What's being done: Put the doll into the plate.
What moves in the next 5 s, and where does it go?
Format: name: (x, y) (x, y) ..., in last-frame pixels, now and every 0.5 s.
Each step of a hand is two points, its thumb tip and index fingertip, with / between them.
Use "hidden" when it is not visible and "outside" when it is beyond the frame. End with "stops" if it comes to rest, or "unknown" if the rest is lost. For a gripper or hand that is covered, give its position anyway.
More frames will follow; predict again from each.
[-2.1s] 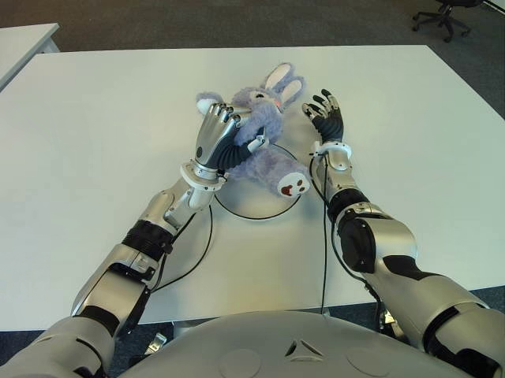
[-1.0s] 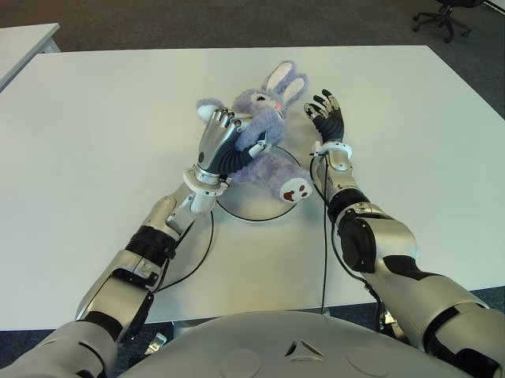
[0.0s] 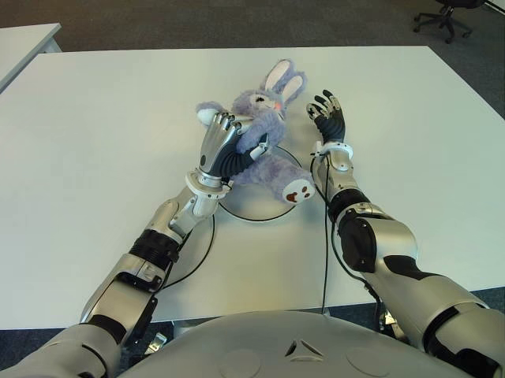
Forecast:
left robot hand: (266, 135)/(257, 120) (266, 137)/(258, 122) (267, 139)/(258, 123) (267, 138)/(258, 124) (267, 140)/(258, 125) (269, 145)/(260, 127) (273, 152)/(264, 130) (275, 161)/(274, 125) (276, 168)/(278, 118) (277, 175)/(277, 113) (279, 178)/(278, 113)

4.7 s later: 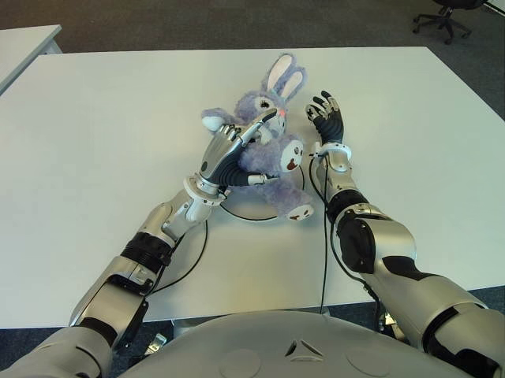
purple plush rabbit doll: (262, 143) (268, 143) (271, 139) (269, 140) stops
left robot hand: (278, 178)/(277, 111) (280, 178)/(278, 114) (279, 177)/(278, 115) (273, 180)/(275, 116) (267, 183)/(271, 115) (263, 183)/(267, 113) (261, 177)/(262, 107) (259, 171)/(254, 99) (257, 169)/(249, 95) (253, 166)/(241, 90) (251, 162)/(235, 86)

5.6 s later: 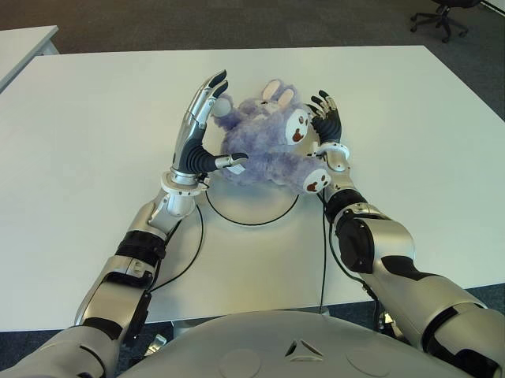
left robot hand: (248, 157)/(228, 82) (245, 156)/(224, 80) (240, 154)/(219, 76) (215, 151)/(200, 72) (198, 138)/(178, 66) (180, 127)/(160, 57) (172, 117)/(152, 54) (168, 106)/(146, 52) (170, 98)/(146, 53) (180, 96)/(156, 56) (186, 96)/(161, 57)

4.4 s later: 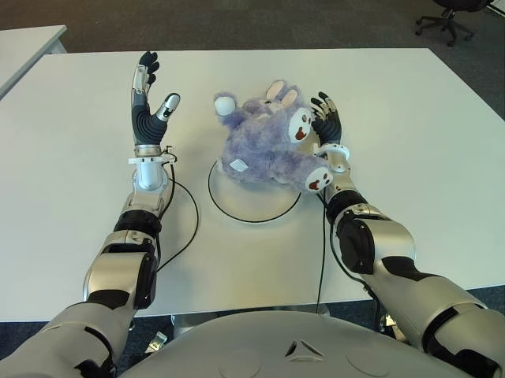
left robot hand: (178, 95)/(155, 56) (187, 97)/(162, 57) (184, 94)/(158, 59) (176, 92)/(151, 63) (168, 89)/(146, 67) (172, 92)/(152, 75) (182, 100)/(162, 89) (187, 103)/(167, 95) (187, 102)/(168, 95) (185, 101)/(166, 95) (184, 99)/(165, 94)

